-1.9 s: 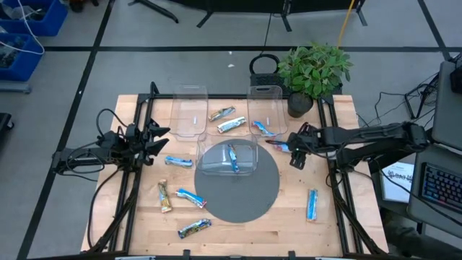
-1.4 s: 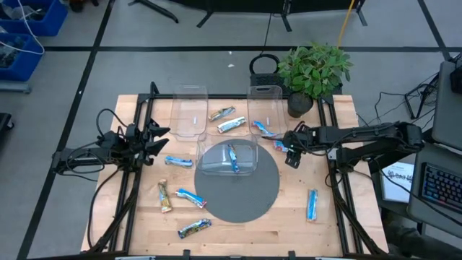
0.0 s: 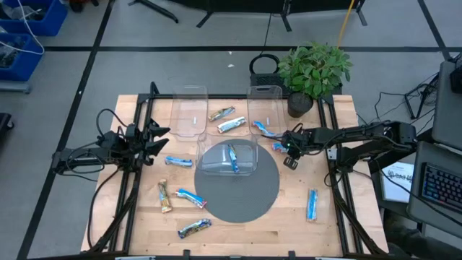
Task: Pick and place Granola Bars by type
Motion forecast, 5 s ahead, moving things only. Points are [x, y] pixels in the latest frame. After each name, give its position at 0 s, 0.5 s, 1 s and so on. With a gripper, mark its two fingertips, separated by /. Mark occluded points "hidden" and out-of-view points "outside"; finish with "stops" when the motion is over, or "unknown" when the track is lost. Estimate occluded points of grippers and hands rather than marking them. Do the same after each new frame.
blue and red granola bar: [282, 149] [285, 154] [282, 155] [271, 152] [256, 152] [243, 146] hidden hidden hidden hidden hidden
robot's right gripper: [288, 150]/[289, 150] [292, 156]/[292, 155] [290, 157]/[290, 157] [281, 159]/[282, 159] [269, 160]/[269, 159] [252, 155]/[252, 155] [252, 134]/[252, 134] [260, 111]/[260, 110] [267, 109]/[267, 109] stops

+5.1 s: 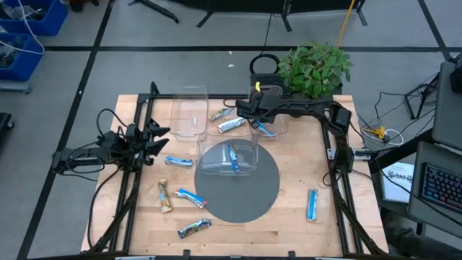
robot's right gripper: [270, 108]/[270, 108] [270, 110]/[270, 109] [269, 112]/[270, 111] [268, 113]/[271, 111] [268, 114]/[273, 110] [270, 111]/[275, 106] [259, 107]/[264, 100] [256, 131]/[257, 122] [282, 167]/[277, 158] [303, 187]/[294, 181] [319, 202]/[310, 197]

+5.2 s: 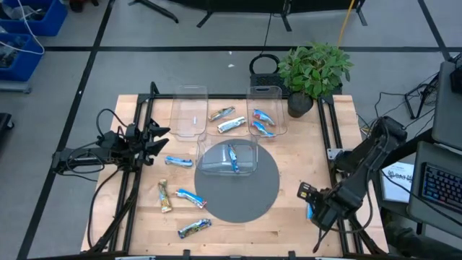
light blue granola bar: [312, 205] [312, 205] [312, 205] [312, 205] [310, 206] [308, 207] [305, 208] [285, 199] [256, 173] [245, 139] [240, 120]
robot's right gripper: [320, 202]/[311, 198] [320, 200]/[312, 196] [318, 201]/[310, 197] [317, 201]/[309, 197] [315, 199]/[311, 197] [313, 198]/[313, 198] [306, 201]/[306, 201] [285, 194]/[285, 194] [255, 169]/[255, 168] [242, 136]/[242, 136] [239, 118]/[239, 118]

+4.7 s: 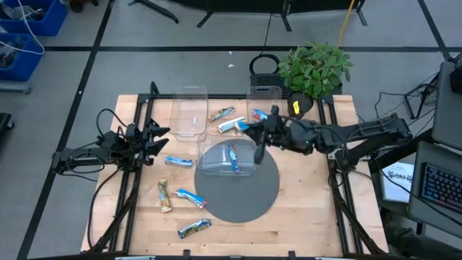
light blue granola bar: [243, 126] [239, 116] [236, 116] [233, 116] [231, 116] [230, 117] [227, 120] [225, 123] [224, 126] stops
robot's left gripper: [170, 129]/[168, 140] [170, 130]/[166, 139] [169, 126]/[166, 137] [176, 111]/[174, 124] [203, 110]/[203, 124] [216, 112]/[216, 129] [219, 109]/[220, 127] [230, 116]/[230, 134] [232, 121]/[231, 139] [222, 116]/[222, 136] [213, 120]/[212, 139]
robot's right gripper: [240, 126]/[240, 126] [239, 115]/[239, 115] [232, 118]/[232, 118] [230, 118]/[230, 118] [229, 114]/[229, 114] [229, 115]/[229, 115] [228, 118]/[228, 118] [223, 123]/[223, 123] [223, 123]/[223, 123] [226, 121]/[226, 121] [227, 120]/[227, 120]

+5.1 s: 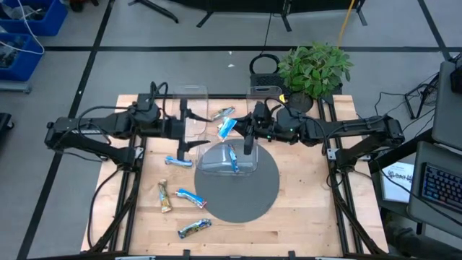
light blue granola bar: [227, 127] [227, 126] [227, 126] [227, 125] [227, 124] [228, 121] [225, 110] [218, 93] [207, 85] [196, 90] [194, 100]
robot's left gripper: [212, 121]/[211, 141] [220, 120]/[222, 138] [219, 117]/[222, 136] [226, 124]/[228, 143] [226, 120]/[229, 133] [226, 122]/[227, 124] [219, 111]/[220, 113] [212, 98]/[213, 100] [206, 91]/[207, 93] [198, 93]/[198, 94] [195, 102]/[196, 103]
robot's right gripper: [227, 120]/[227, 120] [227, 118]/[227, 118] [227, 117]/[227, 117] [227, 117]/[227, 117] [227, 118]/[227, 118] [227, 118]/[227, 117] [228, 122]/[229, 116] [232, 135]/[232, 125] [247, 148]/[244, 136] [261, 159]/[256, 146] [265, 168]/[259, 155]

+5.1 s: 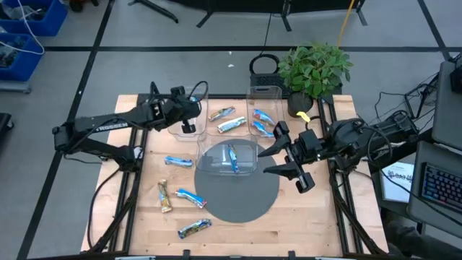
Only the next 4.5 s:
light blue granola bar: [193, 102] hidden hidden [196, 112] stops
robot's left gripper: [196, 103]/[197, 104] [194, 103]/[194, 104] [200, 106]/[200, 107] [198, 93]/[204, 102] [203, 80]/[210, 93] [208, 82]/[216, 95] [201, 90]/[207, 102] [192, 97]/[195, 111] [178, 103]/[179, 117] [164, 110]/[164, 124]
robot's right gripper: [264, 167]/[259, 155] [263, 166]/[258, 154] [262, 164]/[258, 152] [262, 164]/[258, 152] [262, 164]/[258, 152] [263, 163]/[259, 151] [279, 161]/[276, 150] [290, 169]/[287, 159] [295, 170]/[291, 161] [296, 169]/[292, 161]

